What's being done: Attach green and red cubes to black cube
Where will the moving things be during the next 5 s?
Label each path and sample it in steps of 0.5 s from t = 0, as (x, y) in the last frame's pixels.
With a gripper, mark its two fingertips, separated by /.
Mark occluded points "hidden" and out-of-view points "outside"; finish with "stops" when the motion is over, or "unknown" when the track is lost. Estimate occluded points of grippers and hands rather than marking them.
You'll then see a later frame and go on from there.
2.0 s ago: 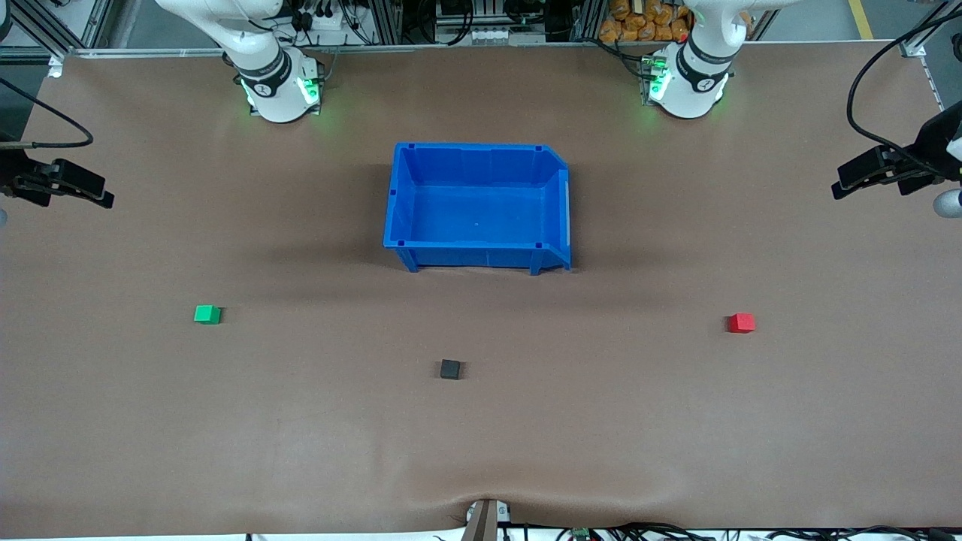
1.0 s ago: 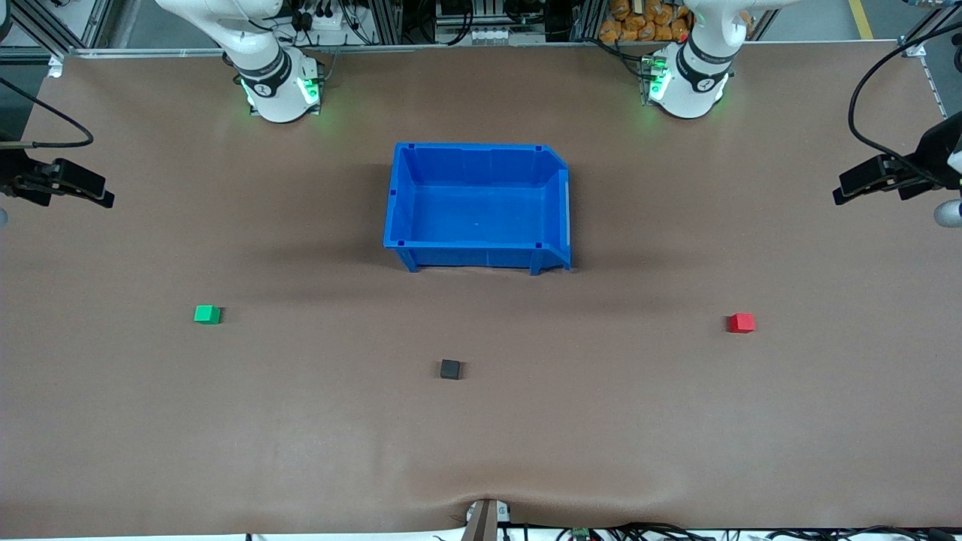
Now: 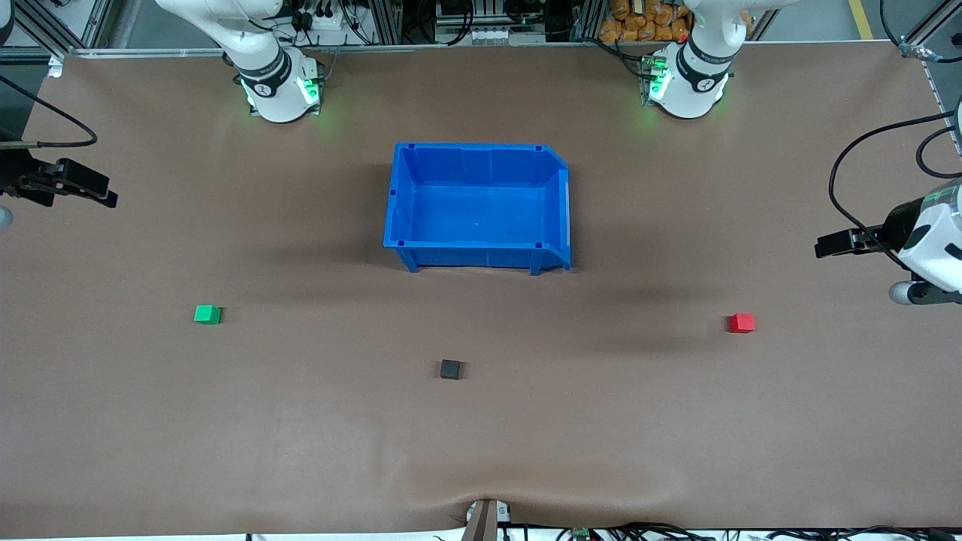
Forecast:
red cube: (741, 323) (741, 323) (741, 323) (741, 323) (741, 323) (741, 323) (741, 323) (741, 323) (741, 323) (736, 325) (714, 334)
robot's left gripper: (822, 254)/(880, 248) (818, 271)/(876, 266) (797, 326)/(848, 322) (755, 338)/(800, 335) (741, 338)/(782, 335) (732, 336)/(772, 334) (729, 334)/(764, 332) (730, 333)/(760, 331) (734, 331)/(752, 330) stops
robot's right gripper: (55, 201)/(114, 202) (55, 201)/(114, 202) (60, 203)/(118, 204) (64, 205)/(122, 205) (71, 208)/(127, 208) (90, 219)/(143, 219) (119, 252)/(168, 253) (155, 292)/(200, 293) (169, 327)/(210, 323) (182, 323)/(219, 319) (185, 319)/(222, 315)

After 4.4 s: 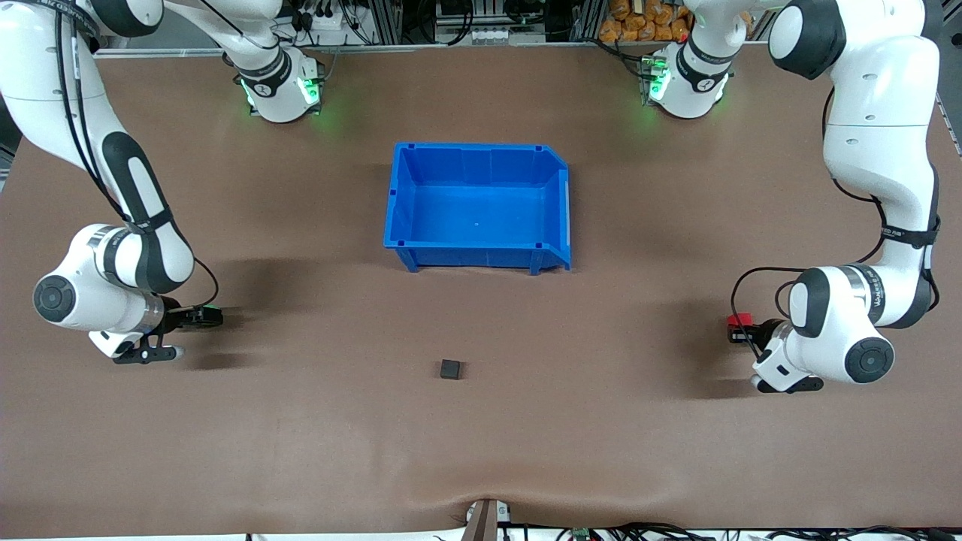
green cube: (207, 314) (206, 316) (204, 317) (203, 319) (191, 325) (182, 334) (245, 342) (317, 352) (342, 350) stops
red cube: (741, 323) (720, 332) (699, 341) (678, 350) (628, 361) (566, 368) (530, 374) (505, 371) (490, 371) (486, 372) (482, 372)
robot's left gripper: (734, 331)/(751, 331) (735, 334)/(751, 333) (740, 346)/(754, 342) (682, 360)/(694, 349) (630, 372)/(634, 354) (568, 377)/(567, 359) (535, 381)/(533, 363) (509, 380)/(508, 362) (494, 379)/(493, 362) (488, 380)/(487, 363) (485, 381)/(483, 364)
robot's right gripper: (180, 323)/(217, 319) (184, 321)/(221, 317) (194, 318)/(219, 315) (197, 321)/(212, 318) (186, 329)/(201, 322) (171, 342)/(184, 328) (235, 355)/(243, 336) (316, 367)/(320, 348) (336, 367)/(340, 349) (323, 367)/(327, 349) (326, 366)/(330, 348)

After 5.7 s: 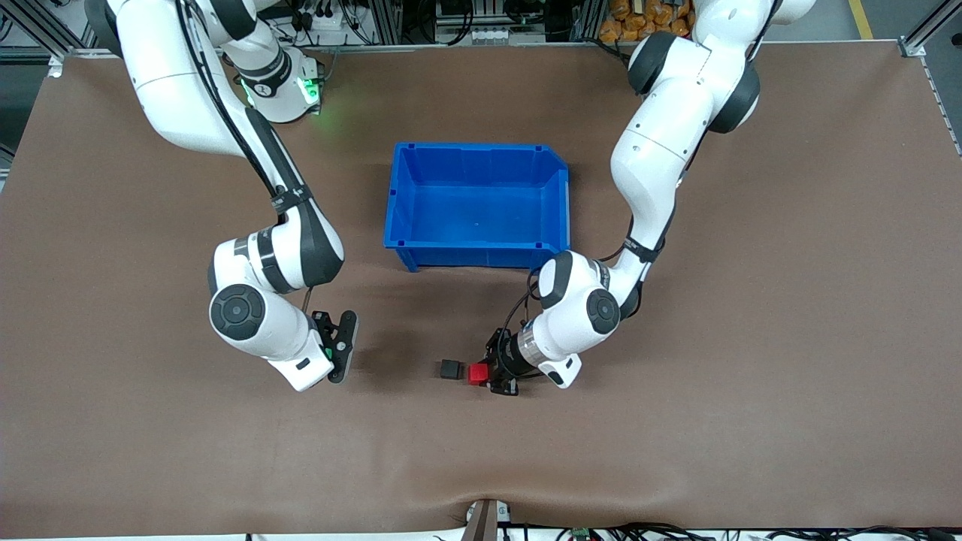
green cube: (332, 353) (332, 353) (332, 353) (332, 353) (337, 352) (348, 351) (358, 349) (389, 352) (420, 359) hidden hidden
robot's left gripper: (482, 381)/(480, 364) (478, 380)/(476, 363) (477, 380)/(476, 363) (473, 379)/(471, 362) (475, 381)/(473, 365) (476, 392)/(477, 355) (490, 397)/(492, 357) (533, 412)/(540, 369) (562, 414)/(573, 371) (638, 403)/(657, 361) (712, 354)/(749, 320)
robot's right gripper: (326, 366)/(330, 347) (326, 365)/(330, 347) (326, 365)/(330, 347) (326, 365)/(330, 347) (326, 365)/(330, 347) (326, 365)/(330, 347) (346, 359)/(352, 341) (389, 365)/(395, 348) (413, 369)/(418, 352) (419, 378)/(422, 361) (419, 384)/(423, 367)

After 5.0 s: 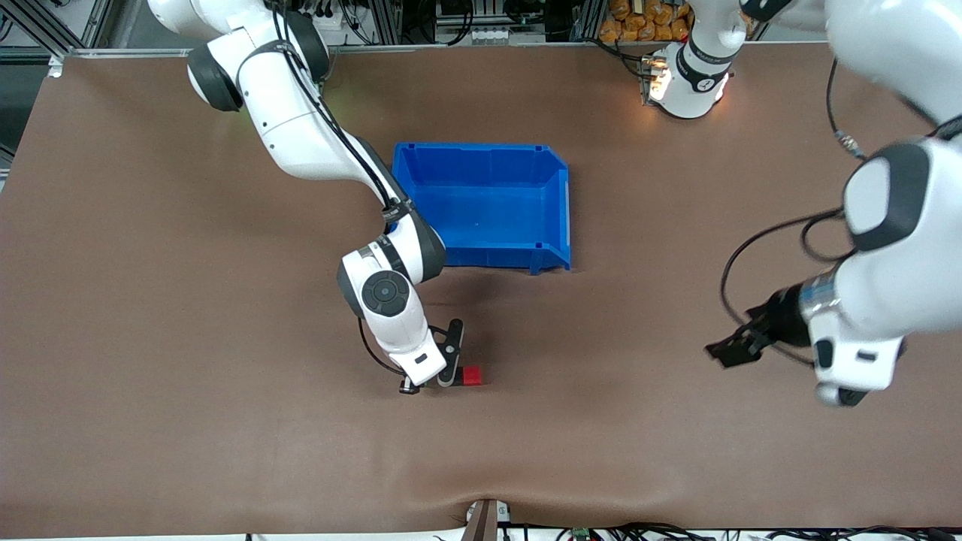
robot's left gripper: (717, 349)/(755, 315) (833, 277)/(892, 258) (850, 263)/(913, 253) (853, 241)/(912, 229) (837, 201)/(895, 195) (842, 211)/(907, 207) (833, 187)/(899, 183) (846, 187)/(913, 184) stops
robot's right gripper: (420, 384)/(424, 368) (430, 386)/(434, 370) (436, 384)/(441, 368) (437, 388)/(445, 356) (431, 385)/(442, 346) (361, 400)/(385, 357) (199, 407)/(244, 362) (67, 312)/(127, 278) (40, 228)/(98, 215) (26, 178)/(86, 182) (27, 181)/(88, 184)

